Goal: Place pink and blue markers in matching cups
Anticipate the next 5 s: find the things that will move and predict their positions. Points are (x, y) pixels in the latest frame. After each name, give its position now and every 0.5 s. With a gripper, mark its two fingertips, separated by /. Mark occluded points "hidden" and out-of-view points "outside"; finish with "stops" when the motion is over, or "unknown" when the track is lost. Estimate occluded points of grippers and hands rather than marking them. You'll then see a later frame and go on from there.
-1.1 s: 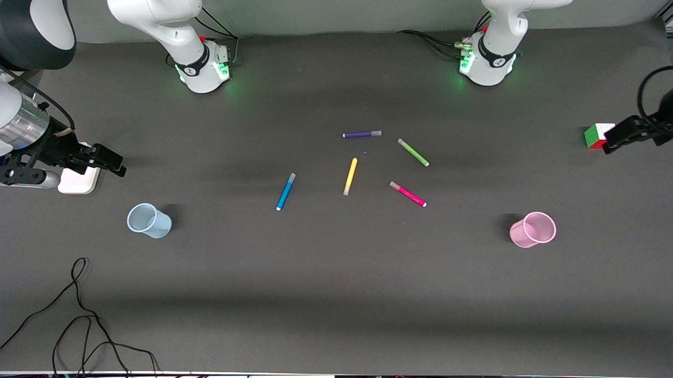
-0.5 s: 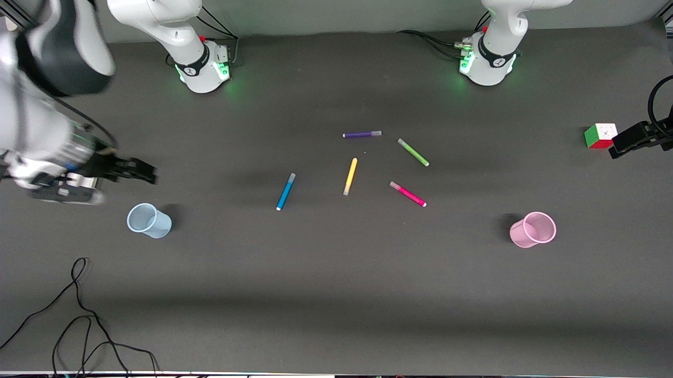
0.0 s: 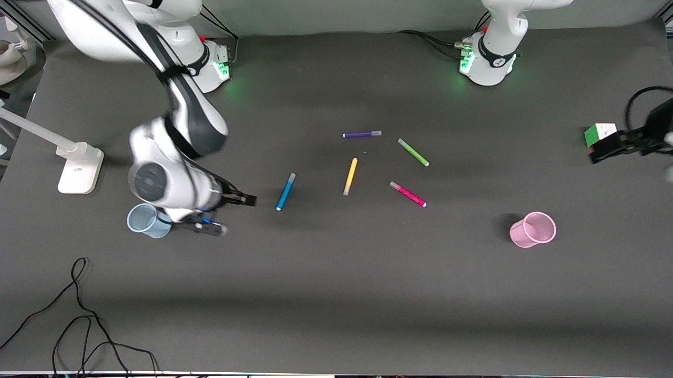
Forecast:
blue marker: (286, 192) (286, 192) (287, 192) (288, 192) (256, 195) (155, 213) (143, 217) (138, 220) (141, 222) stops
pink marker: (408, 194) (408, 194) (408, 194) (408, 194) (408, 194) (408, 194) (470, 195) (535, 195) (545, 207) (547, 219) (541, 223)
robot's left gripper: (593, 159)/(639, 152) (513, 185)/(550, 170) (434, 205)/(459, 185) (411, 206)/(427, 183) (394, 195)/(406, 177) (393, 191)/(399, 182) (420, 185)/(422, 181) (524, 192)/(527, 187) (550, 213)/(551, 207) (545, 217)/(545, 212) (541, 217)/(541, 211)
robot's right gripper: (223, 194)/(251, 200) (258, 200)/(280, 209) (268, 202)/(286, 210) (278, 205)/(282, 207) (249, 209)/(254, 211) (137, 232)/(144, 233) (106, 241)/(112, 241) (122, 234)/(128, 234) (111, 230)/(132, 231) (97, 218)/(130, 220) (84, 194)/(120, 195)

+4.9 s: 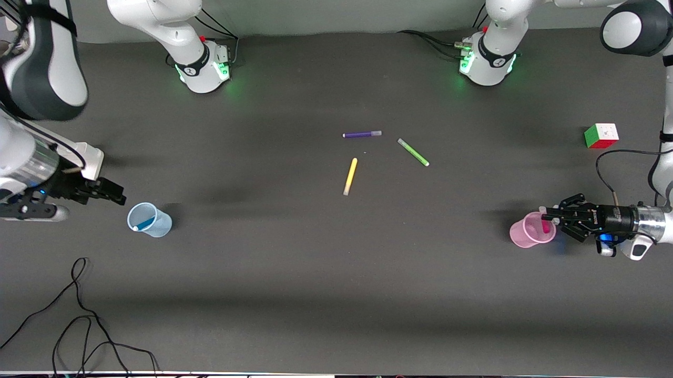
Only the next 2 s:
pink marker: (545, 220) (532, 228) stops
robot's left gripper: (543, 216)/(543, 211) (547, 225)/(546, 205) (583, 214)/(596, 191) (589, 191)/(623, 173) (575, 156)/(619, 142)
robot's right gripper: (88, 201)/(123, 201) (77, 184)/(114, 184) (70, 181)/(108, 181) stops

